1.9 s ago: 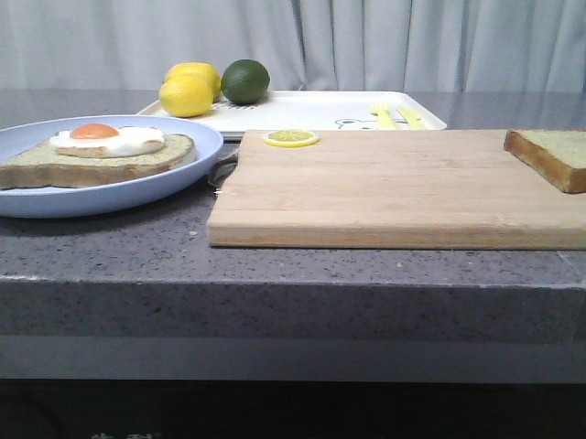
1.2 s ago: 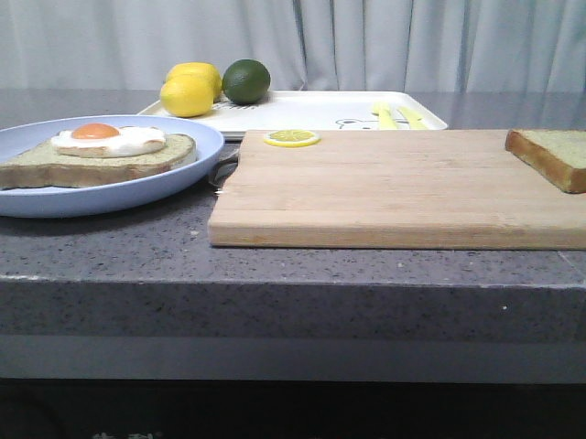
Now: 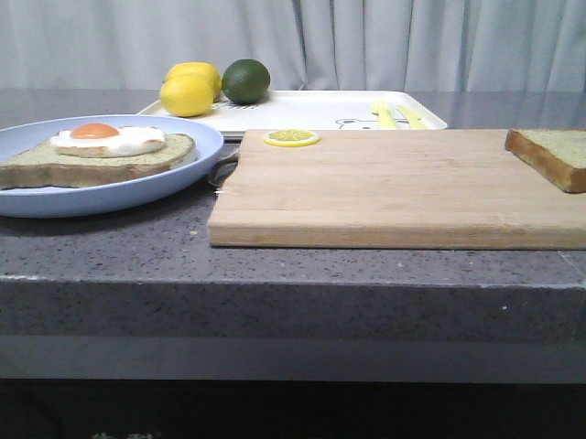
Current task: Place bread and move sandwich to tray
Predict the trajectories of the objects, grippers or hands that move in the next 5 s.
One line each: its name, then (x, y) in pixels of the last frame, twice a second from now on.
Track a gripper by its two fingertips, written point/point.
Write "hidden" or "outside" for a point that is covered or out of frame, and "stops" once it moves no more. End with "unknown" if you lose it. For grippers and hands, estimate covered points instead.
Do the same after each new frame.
plain bread slice: (555, 158) (555, 158) (555, 158) (554, 157) (554, 156) (553, 140) (548, 75) hidden (94, 37) (91, 83) (93, 104)
robot's right gripper: outside outside outside outside outside outside outside outside outside/(173, 17) (179, 58)/(184, 72) (178, 69)/(184, 83)

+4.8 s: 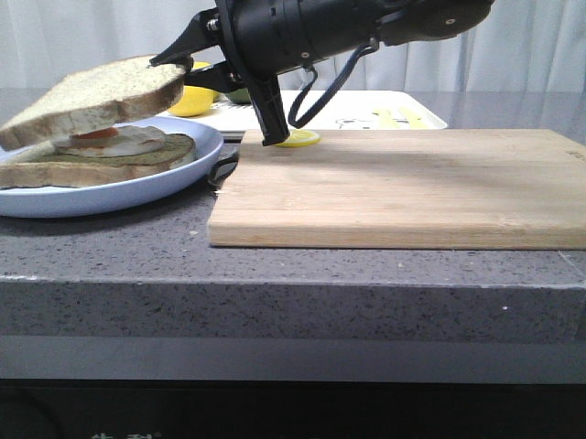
plain bread slice: (93, 102) (92, 109) (91, 116) (87, 118) (91, 124) stops
robot's right gripper: (178, 64)/(183, 79) (180, 71)/(185, 85) (179, 72)/(186, 88) (169, 81)/(181, 110) (168, 77)/(191, 124) (226, 67)/(249, 97) outside outside outside outside outside

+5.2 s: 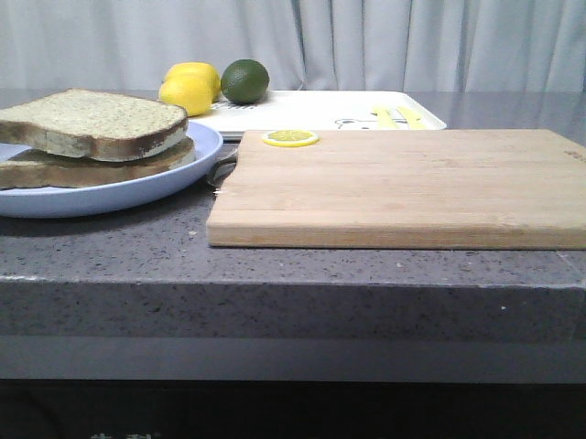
plain bread slice: (92, 124) (92, 124) (92, 124) (99, 123) (100, 123) (99, 124) (95, 125) (92, 126) (118, 86) (145, 46) (205, 34)
light blue plate: (99, 166) (99, 166) (99, 166) (99, 166) (100, 166) (99, 168) (95, 172) (92, 176) (109, 130) (126, 83) (188, 67)
bread slice with fried egg: (98, 158) (98, 158) (98, 158) (98, 158) (99, 158) (98, 160) (95, 164) (92, 167) (116, 123) (140, 80) (201, 67)
robot's left gripper: outside outside outside outside outside outside outside outside outside outside (116, 58)/(118, 56)

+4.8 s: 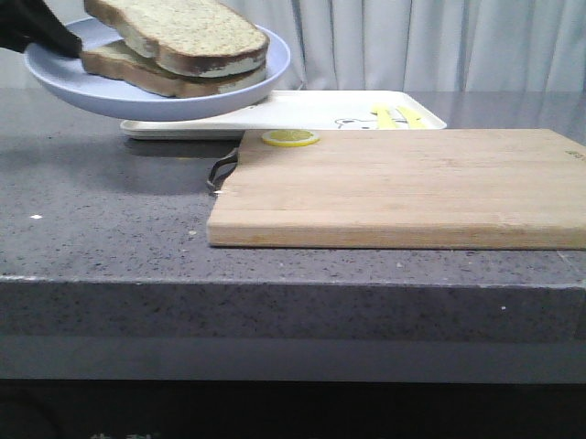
plain bread slice: (179, 33) (242, 36) (269, 43) (272, 48) (275, 53) (278, 59) (284, 62) (286, 62) (289, 70) (294, 79) (296, 83)
light blue plate: (158, 69) (231, 66) (258, 71) (261, 75) (264, 78) (267, 81) (273, 86) (276, 86) (278, 93) (282, 102) (284, 106)
bread slice with fried egg: (175, 67) (240, 67) (265, 74) (268, 78) (271, 83) (274, 87) (280, 91) (283, 92) (284, 96) (287, 101) (287, 103)
yellow lemon: hidden (183, 96) (182, 96) (181, 95) (180, 94) (179, 93) (176, 93) (175, 92) (174, 91) stops
robot's left gripper: (69, 52)/(72, 50) (163, 57)/(165, 56) (194, 66)/(196, 64) (191, 67)/(193, 66) (202, 67)/(204, 66) (206, 75)/(208, 74) (218, 82)/(220, 82) (220, 85)/(222, 84) (214, 89)/(229, 85) (205, 80)/(231, 73) (160, 23)/(163, 21)

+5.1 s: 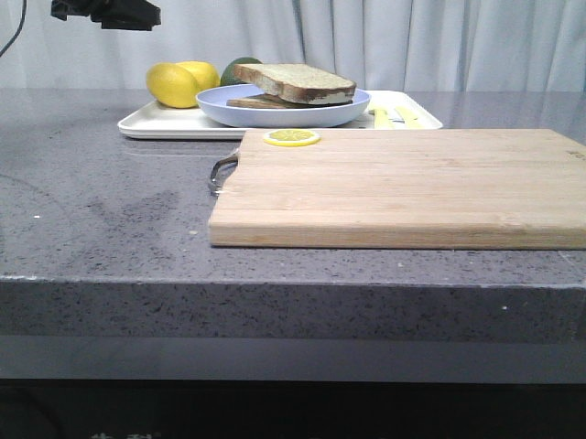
robot's left gripper: (160, 23)/(160, 22) (172, 2)/(172, 2) outside outside outside outside outside outside outside outside outside

